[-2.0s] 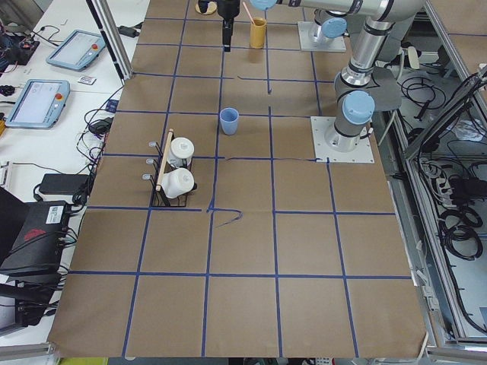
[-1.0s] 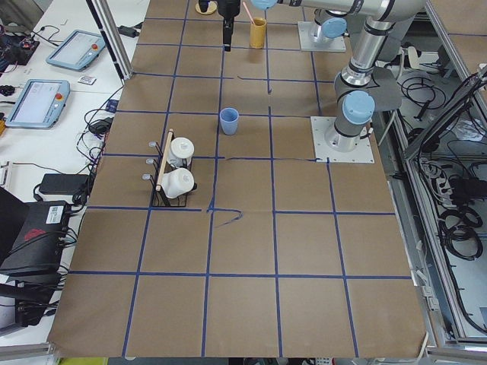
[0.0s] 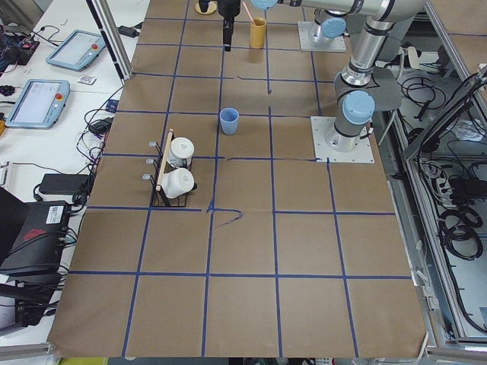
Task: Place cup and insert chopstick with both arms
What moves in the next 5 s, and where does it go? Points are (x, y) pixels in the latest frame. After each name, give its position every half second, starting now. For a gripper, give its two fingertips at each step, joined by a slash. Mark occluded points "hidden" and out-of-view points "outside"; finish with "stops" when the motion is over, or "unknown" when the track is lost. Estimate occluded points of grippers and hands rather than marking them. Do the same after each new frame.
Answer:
light blue cup: (229, 121) (229, 121) (229, 121) (229, 121) (229, 121) (229, 121) (229, 121) (229, 119) (228, 107) (228, 96) (233, 84)
robot's left gripper: (228, 52)/(230, 37) (228, 52)/(230, 37) (228, 52)/(230, 37) (228, 52)/(230, 37) (228, 56)/(230, 41) (231, 79)/(233, 64) (235, 105)/(239, 91) (233, 116)/(237, 103) (234, 113)/(234, 112) (228, 103)/(228, 102) (235, 72)/(235, 71)
robot's right gripper: outside outside outside outside outside (242, 3)/outside (246, 10)/(249, 1) (247, 11)/(249, 5) (248, 12)/(248, 9) (246, 9)/(247, 8) (241, 4)/(242, 3)

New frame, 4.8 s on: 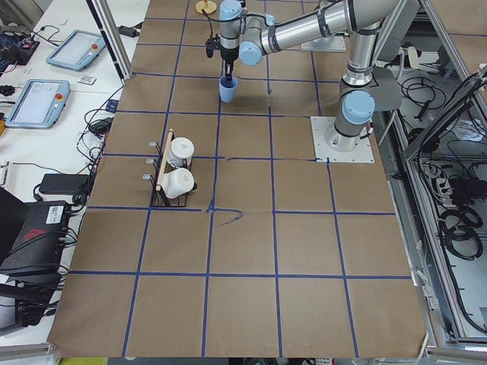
light blue cup: (228, 89) (242, 76) (249, 69) stops
pink chopstick: hidden hidden hidden hidden hidden hidden hidden (243, 38) (245, 47) (245, 51) (244, 54)
robot's left gripper: (229, 82)/(229, 81) (245, 65)/(245, 64) (251, 62)/(251, 61) (242, 60)/(242, 50) (229, 49)/(230, 34) (229, 51)/(229, 36) stops
robot's right gripper: (245, 8)/(245, 7) outside outside outside outside outside (235, 9)/(235, 8) (244, 21)/(245, 20) (246, 29)/(246, 28) (243, 35)/(243, 34) (243, 37)/(243, 36)

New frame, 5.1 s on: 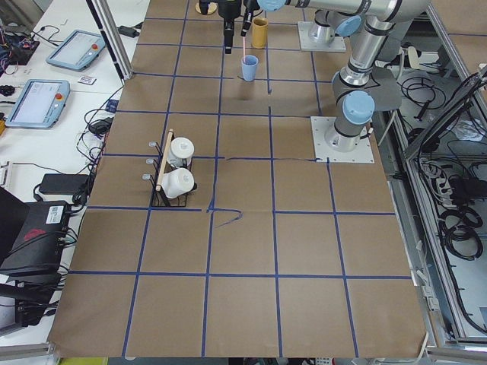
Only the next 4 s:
robot's right gripper: (243, 37)/(244, 36) (244, 38)/(244, 38) (244, 38)/(244, 37) (243, 38)/(243, 37) (240, 35)/(241, 28) (233, 19)/(234, 10) (230, 1)/outside outside outside

